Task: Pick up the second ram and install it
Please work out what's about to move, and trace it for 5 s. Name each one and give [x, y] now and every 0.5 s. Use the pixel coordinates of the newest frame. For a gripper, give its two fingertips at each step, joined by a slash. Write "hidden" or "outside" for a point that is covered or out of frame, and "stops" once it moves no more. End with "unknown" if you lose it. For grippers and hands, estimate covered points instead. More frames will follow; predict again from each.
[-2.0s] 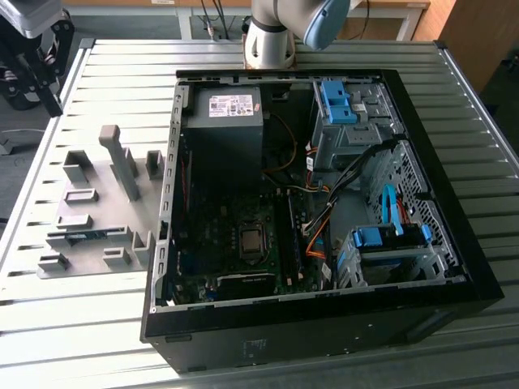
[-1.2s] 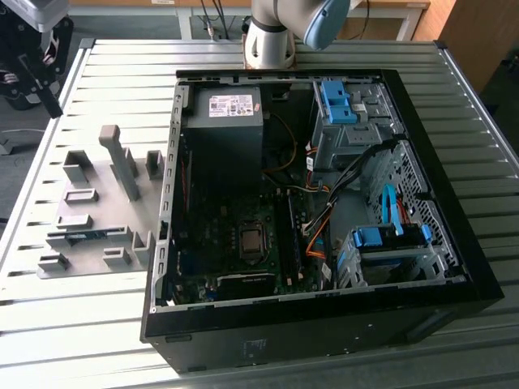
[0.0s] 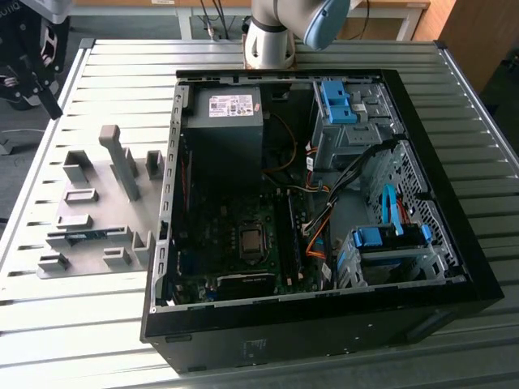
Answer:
black two-finger robot gripper: [57, 118]/[57, 108] [57, 118]/[56, 109] [57, 118]/[56, 109] [53, 119]/[52, 111] [50, 121]/[51, 113] stops

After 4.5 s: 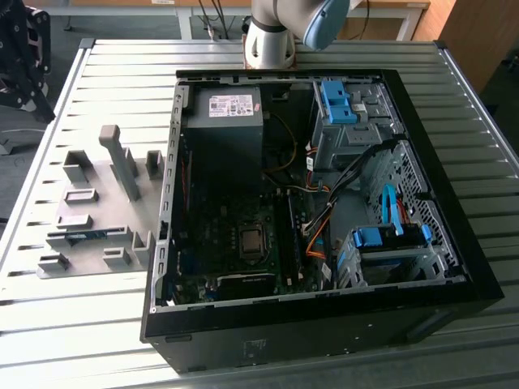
black two-finger robot gripper: [48, 122]/[51, 115] [47, 123]/[51, 116] [46, 123]/[50, 117] [45, 124]/[50, 118] [44, 126]/[49, 119] [44, 127]/[49, 120] [44, 128]/[49, 121] [44, 129]/[49, 122] [44, 129]/[49, 122] [43, 131]/[49, 122] [43, 136]/[49, 123]

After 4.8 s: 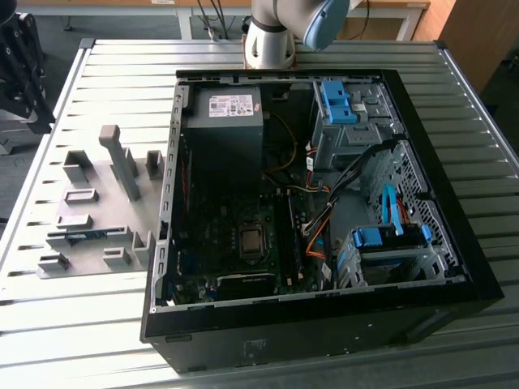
black two-finger robot gripper: [43, 132]/[49, 122] [43, 141]/[50, 123] [44, 149]/[52, 127] [45, 153]/[53, 130] [46, 158]/[54, 135] [48, 166]/[56, 143] [49, 172]/[57, 149] [50, 177]/[58, 154] [51, 183]/[59, 159] stops

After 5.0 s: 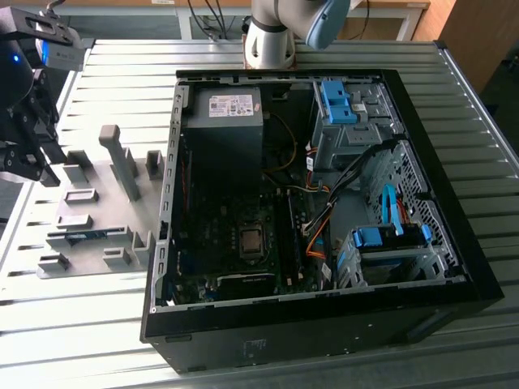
black two-finger robot gripper: [52, 185]/[59, 161] [52, 185]/[59, 161] [54, 190]/[61, 166] [56, 197]/[63, 173] [59, 204]/[65, 180] [62, 209]/[68, 185] [63, 212]/[70, 188] [64, 213]/[71, 190] [67, 218]/[73, 195] [69, 224]/[75, 200] [72, 229]/[77, 206]

